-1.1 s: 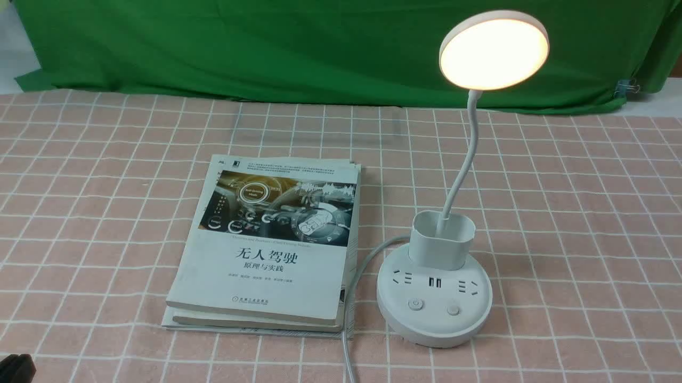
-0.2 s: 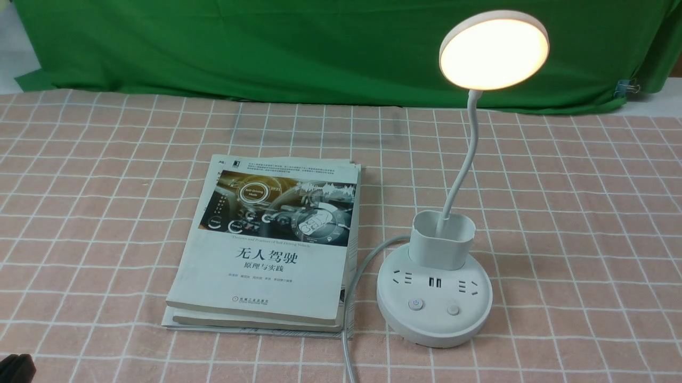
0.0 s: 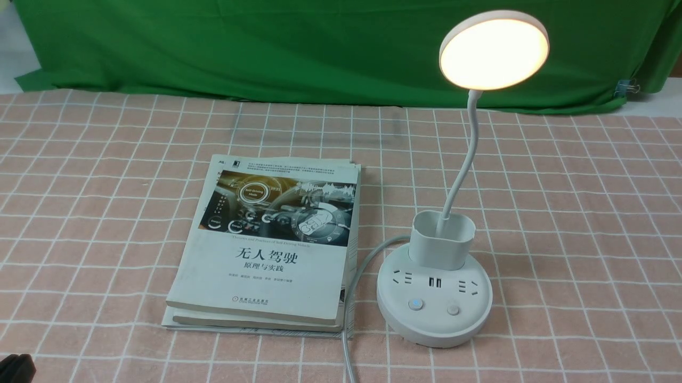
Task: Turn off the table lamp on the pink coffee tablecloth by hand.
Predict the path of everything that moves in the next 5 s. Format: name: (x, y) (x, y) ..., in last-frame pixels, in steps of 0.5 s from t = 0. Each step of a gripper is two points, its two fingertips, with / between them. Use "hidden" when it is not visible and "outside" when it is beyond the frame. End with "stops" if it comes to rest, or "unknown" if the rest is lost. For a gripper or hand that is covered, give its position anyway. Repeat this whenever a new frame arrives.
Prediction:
robot's right gripper: outside outside outside (626, 304)/(629, 304) (465, 277)/(468, 276) (440, 264)/(443, 263) (435, 282)/(438, 281) (437, 271)/(440, 270) (435, 281)/(438, 279) stops

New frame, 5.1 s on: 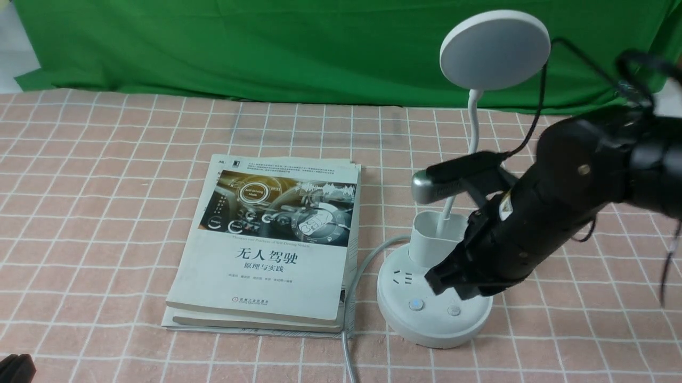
robot's right gripper: (443, 266)/(446, 265) (525, 282)/(529, 280) (564, 236)/(567, 234) outside outside outside outside outside outside outside outside

